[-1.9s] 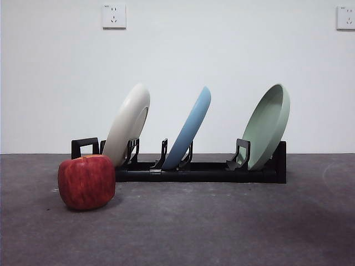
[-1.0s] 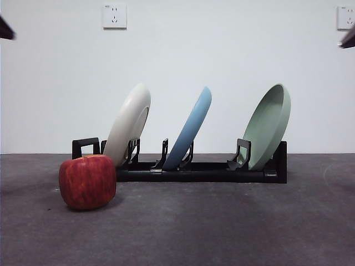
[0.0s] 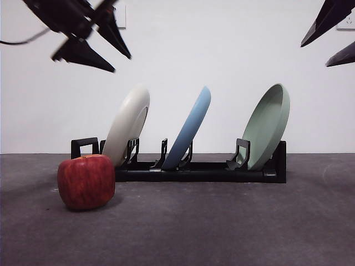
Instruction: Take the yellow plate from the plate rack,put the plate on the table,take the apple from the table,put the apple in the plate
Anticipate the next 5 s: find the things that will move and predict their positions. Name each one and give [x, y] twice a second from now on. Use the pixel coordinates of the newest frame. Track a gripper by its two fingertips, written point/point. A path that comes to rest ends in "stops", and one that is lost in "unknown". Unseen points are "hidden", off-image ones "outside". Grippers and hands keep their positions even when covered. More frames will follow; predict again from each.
cream plate: [126, 125] [126, 125] [127, 123] [123, 67] [119, 13] [197, 41] [215, 179] [219, 201] [221, 211] stops
left gripper: [115, 71]/[131, 58] [129, 92]/[146, 85] [141, 90]/[149, 90] [139, 24]/[146, 25] outside outside [260, 161]/[270, 176] [249, 161]/[287, 180] [190, 71]/[232, 79] outside outside
right gripper: [301, 46]/[326, 66] [301, 46]/[326, 66] [301, 46]/[326, 66] [301, 46]/[326, 65] [298, 17]/[323, 37] outside outside outside outside outside [78, 43]/[131, 60]

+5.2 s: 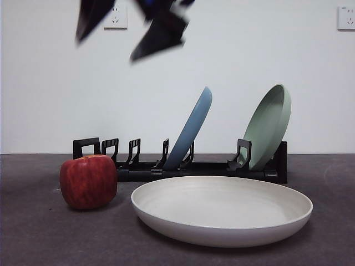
red apple: [87, 182] [88, 181] [107, 150] [192, 39] [252, 80] [231, 159] [229, 185] [229, 187] [226, 186] stops
right gripper: [78, 43]/[131, 60] [61, 162]/[114, 156] [79, 174]/[127, 164] [166, 59]/[208, 63] [224, 103]/[267, 108] [202, 183]/[250, 180] [191, 207]/[250, 199] [180, 180]/[244, 177] [198, 93]/[242, 101] [229, 28]/[257, 35] outside

